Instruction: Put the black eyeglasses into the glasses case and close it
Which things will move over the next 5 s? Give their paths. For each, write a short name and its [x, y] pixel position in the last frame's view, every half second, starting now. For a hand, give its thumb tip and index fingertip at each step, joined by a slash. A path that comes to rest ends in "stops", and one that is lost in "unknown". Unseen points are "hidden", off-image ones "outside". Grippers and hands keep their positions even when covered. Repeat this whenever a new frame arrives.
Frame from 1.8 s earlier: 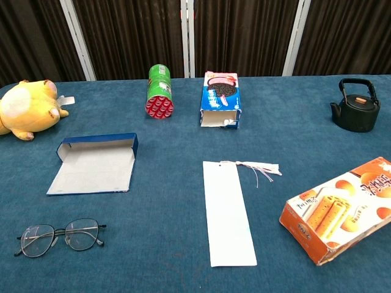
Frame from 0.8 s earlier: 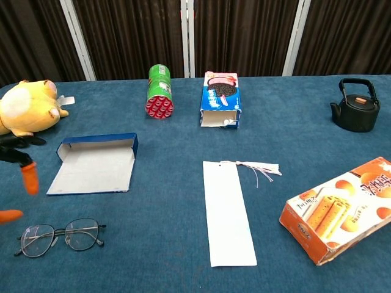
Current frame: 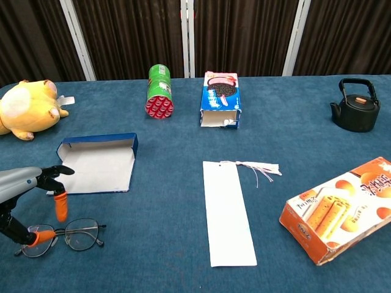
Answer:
black eyeglasses: [60, 237] [59, 238] [60, 233] [65, 203] [85, 169] [98, 152] [102, 157] [103, 158] [103, 158] [102, 157] [100, 152]
robot hand with orange fingertips: [54, 234]/[62, 220] [57, 233]/[61, 225] [59, 228]/[60, 224] [62, 198]/[62, 195] [82, 165]/[82, 162] [97, 148]/[97, 145] [99, 153]/[104, 133] [94, 160]/[111, 105] [103, 164]/[120, 108] [103, 157]/[117, 104] [101, 150]/[112, 99]

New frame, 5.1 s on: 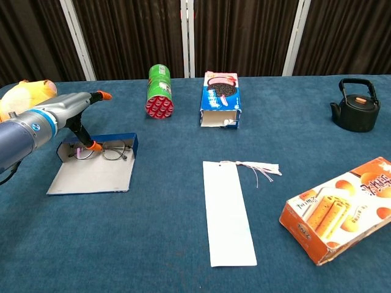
black eyeglasses: [100, 151] [100, 151] [100, 151] [100, 151] [100, 151] [100, 150] [100, 148] [102, 145] [103, 143] [103, 148] [87, 159]
blue glasses case: [94, 164] [94, 164] [94, 164] [94, 164] [94, 164] [94, 163] [95, 161] [98, 152] [100, 147] [101, 151] [85, 159]
robot hand with orange fingertips: [101, 148]/[111, 98] [98, 149]/[112, 94] [81, 172]/[104, 121] [76, 190]/[99, 149] [83, 194]/[101, 160] [86, 196]/[103, 163] [88, 192]/[103, 162] [86, 172]/[100, 155] [86, 161]/[98, 153] [89, 166]/[94, 164] [66, 155]/[72, 152]

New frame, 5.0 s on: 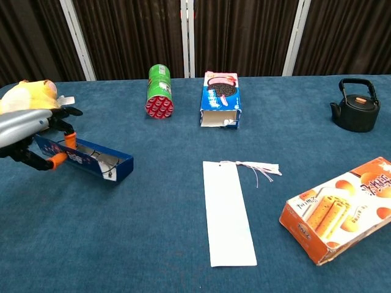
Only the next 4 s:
black eyeglasses: [87, 159] [71, 173] hidden hidden hidden hidden hidden hidden hidden
blue glasses case: [85, 159] [68, 173] [73, 179] [75, 182] [75, 182] [75, 182] [67, 183] stops
robot hand with orange fingertips: [66, 155]/[72, 152] [47, 165]/[54, 162] [61, 172]/[65, 167] [64, 177]/[88, 137] [54, 190]/[90, 127] [61, 194]/[99, 154] [62, 195]/[79, 168] [43, 170]/[76, 116] outside

